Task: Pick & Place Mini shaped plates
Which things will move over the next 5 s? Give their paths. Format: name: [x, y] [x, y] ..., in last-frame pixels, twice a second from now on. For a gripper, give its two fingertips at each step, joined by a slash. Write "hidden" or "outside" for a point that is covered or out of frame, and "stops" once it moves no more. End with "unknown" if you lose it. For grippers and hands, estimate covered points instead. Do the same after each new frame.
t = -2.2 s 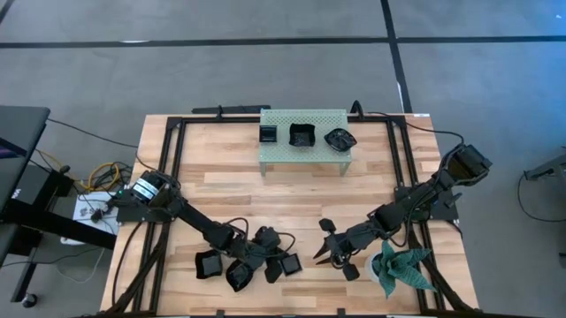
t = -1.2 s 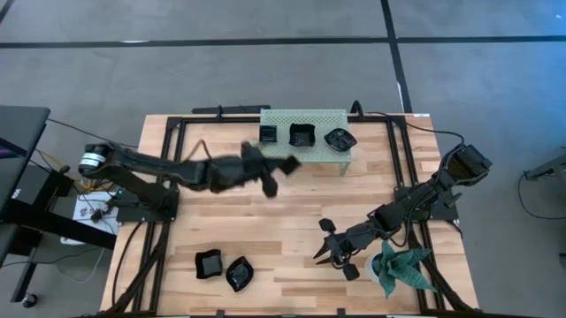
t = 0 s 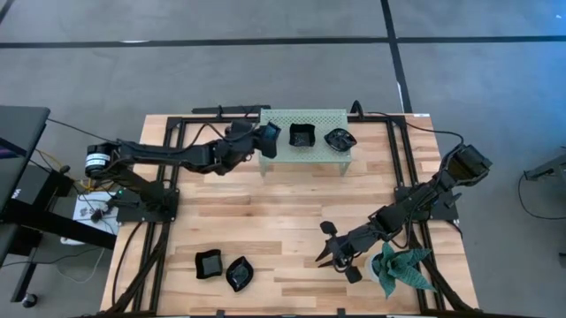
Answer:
robot's left gripper: [266, 128]/[266, 128] [263, 126]/[263, 126] [275, 144]/[275, 144] [277, 149]/[277, 149] [273, 139]/[273, 140] [286, 148]/[286, 148] [291, 225]/[291, 226] [263, 254]/[264, 258] [250, 258]/[251, 262] [233, 257]/[236, 261] [233, 257]/[235, 261]
robot's right gripper: [319, 268]/[316, 263] [316, 264]/[314, 259] [313, 259]/[311, 255] [313, 259]/[311, 255] [313, 259]/[311, 254] [312, 258]/[310, 253] [314, 257]/[312, 252] [311, 261]/[309, 256] [320, 281]/[315, 273] [311, 266]/[305, 253] [310, 263]/[304, 250]

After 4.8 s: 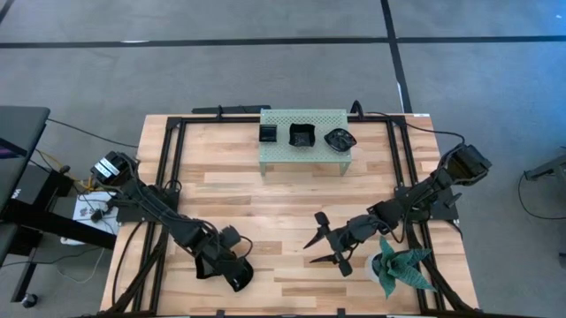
black leaf-shaped plate: [239, 274] [240, 273] [244, 271] [256, 261] [269, 246] [271, 246] [274, 246] [275, 245] [279, 243] [298, 232] [325, 181]
robot's left gripper: [233, 258]/[235, 261] [233, 257]/[235, 261] [238, 262]/[240, 264] [255, 248]/[255, 248] [266, 238]/[266, 238] [276, 234]/[276, 234] [275, 237]/[275, 237] [275, 237]/[275, 237] [278, 226]/[279, 228] [279, 220]/[281, 222] [280, 219]/[282, 223]
robot's right gripper: [310, 263]/[304, 250] [310, 262]/[305, 251] [310, 262]/[305, 251] [311, 264]/[304, 251] [301, 255]/[295, 243] [294, 256]/[286, 245] [286, 256]/[278, 248] [283, 254]/[281, 251] [283, 253]/[283, 252] [299, 248]/[299, 247] [324, 188]/[324, 188]

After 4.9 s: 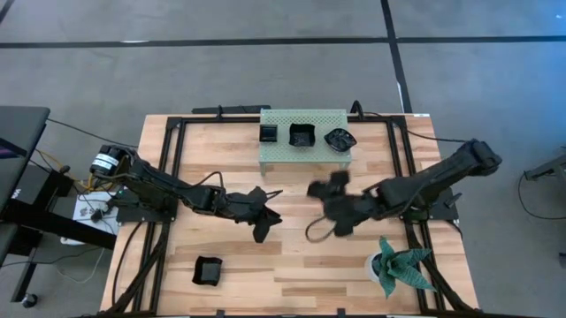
black leaf-shaped plate: [321, 191] [339, 140] stops
robot's left gripper: [280, 217]/[282, 221] [281, 221]/[283, 225] [282, 220]/[283, 224] [282, 218]/[283, 223] [282, 218]/[283, 223] [281, 222]/[282, 227] [279, 227]/[280, 232] [252, 240]/[254, 244] [225, 251]/[225, 255] [216, 256]/[216, 261] [210, 254]/[211, 259]
robot's right gripper: [321, 205]/[321, 205] [333, 148]/[333, 147] [334, 138]/[335, 138] [336, 141]/[337, 140] [334, 144]/[337, 139] [333, 175]/[334, 168] [338, 189]/[340, 183] [326, 241]/[322, 235] [321, 234]/[317, 228] [317, 227]/[314, 220] [316, 223]/[313, 217]

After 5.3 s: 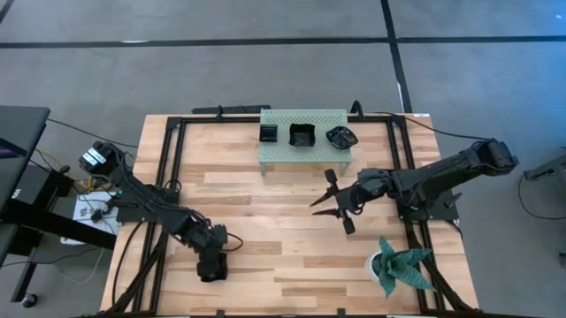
black wavy-edged square plate: [213, 267] [252, 237] [260, 223] [265, 219] [269, 216] [281, 210] [297, 163] [302, 135] stops
robot's left gripper: [214, 255]/[214, 255] [246, 228]/[246, 228] [254, 212]/[254, 212] [256, 212]/[256, 212] [258, 207]/[259, 208] [259, 203]/[261, 206] [264, 203]/[265, 206] [269, 207]/[269, 209] [269, 207]/[269, 209] [269, 201]/[269, 203] [226, 160]/[226, 162]
robot's right gripper: [312, 215]/[310, 208] [300, 226]/[297, 219] [274, 237]/[269, 227] [266, 230]/[264, 224] [270, 227]/[269, 226] [280, 226]/[280, 225] [294, 170]/[294, 170] [297, 143]/[297, 143] [300, 143]/[300, 140] [305, 156]/[305, 151] [353, 166]/[353, 161]

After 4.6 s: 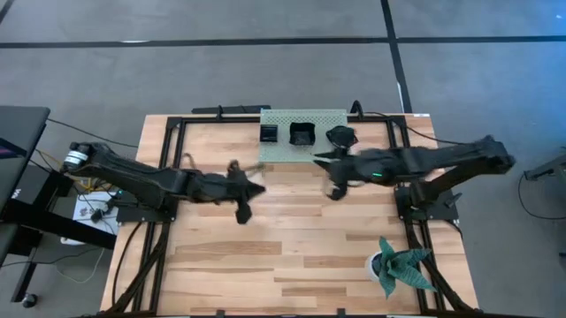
robot's left gripper: [267, 192]/[267, 194] [218, 162]/[218, 164] [205, 171]/[205, 171] [211, 175]/[211, 176] [217, 178]/[217, 179] stops
robot's right gripper: [311, 160]/[312, 155] [354, 170]/[354, 166] [357, 174]/[358, 170] stops

